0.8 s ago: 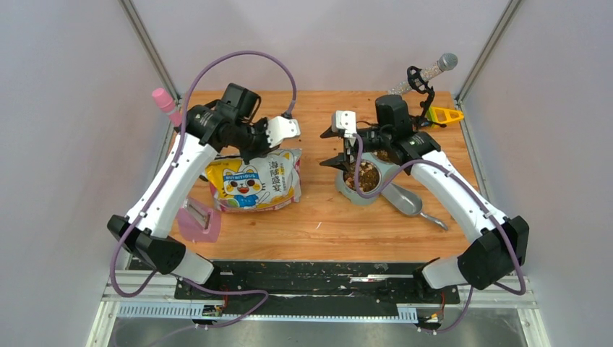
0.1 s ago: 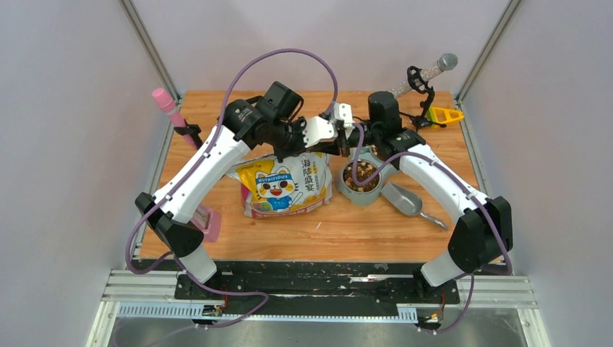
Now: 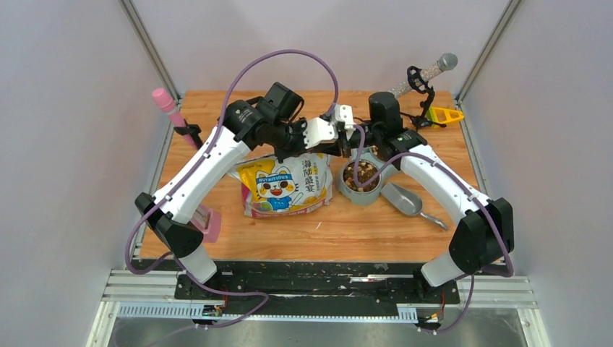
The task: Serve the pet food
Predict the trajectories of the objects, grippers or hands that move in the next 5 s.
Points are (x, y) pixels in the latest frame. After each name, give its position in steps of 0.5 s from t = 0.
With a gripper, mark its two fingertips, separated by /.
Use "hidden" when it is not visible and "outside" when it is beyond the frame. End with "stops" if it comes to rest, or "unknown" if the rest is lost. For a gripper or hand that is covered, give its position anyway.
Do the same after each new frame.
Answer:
robot's left gripper: (300, 156)/(300, 156) (286, 157)/(286, 157) (279, 148)/(281, 162) (268, 150)/(269, 159) (251, 149)/(254, 164) (241, 148)/(244, 163) (236, 154)/(236, 154) (250, 142)/(254, 171) (294, 156)/(294, 171) (294, 158)/(294, 158) (247, 154)/(247, 154)

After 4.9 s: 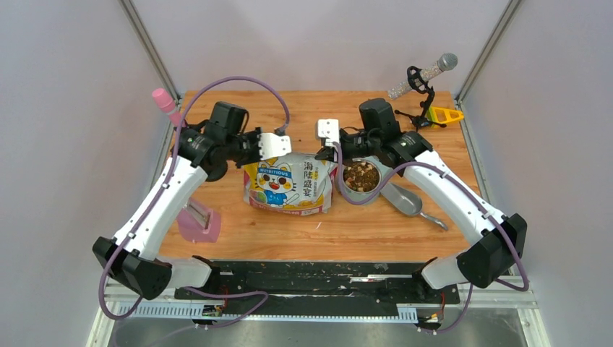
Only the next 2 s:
robot's left gripper: (259, 153)/(259, 153) (236, 150)/(237, 159) (244, 94)/(264, 126) (217, 101)/(249, 99) (192, 146)/(223, 135)
robot's right gripper: (317, 157)/(317, 156) (318, 159)/(318, 158) (318, 157)/(325, 123) (397, 106)/(426, 112) (416, 150)/(444, 165)

